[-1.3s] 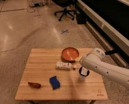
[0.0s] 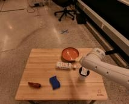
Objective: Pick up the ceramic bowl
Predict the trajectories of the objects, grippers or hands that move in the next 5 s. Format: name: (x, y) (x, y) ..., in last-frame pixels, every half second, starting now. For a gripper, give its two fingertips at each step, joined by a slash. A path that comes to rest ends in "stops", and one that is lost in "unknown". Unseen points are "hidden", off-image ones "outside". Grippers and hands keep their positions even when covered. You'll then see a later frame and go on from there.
orange ceramic bowl: (70, 55) (70, 55) (70, 55) (70, 55) (70, 55) (70, 55) (70, 55) (70, 55) (69, 54) (68, 53) (66, 48)
white plastic utensil: (70, 55) (70, 55) (70, 55) (70, 55) (70, 55) (70, 55) (70, 55) (70, 55) (69, 55) (68, 53) (67, 48)
robot's right gripper: (86, 68)/(74, 59) (86, 68)/(74, 59) (86, 67)/(74, 59) (83, 58)/(71, 52) (80, 53)/(68, 48) (79, 55)/(68, 50) (78, 58)/(68, 53) (78, 59)/(70, 56) (75, 58)/(73, 57) (73, 54)/(72, 54) (72, 50)/(71, 50)

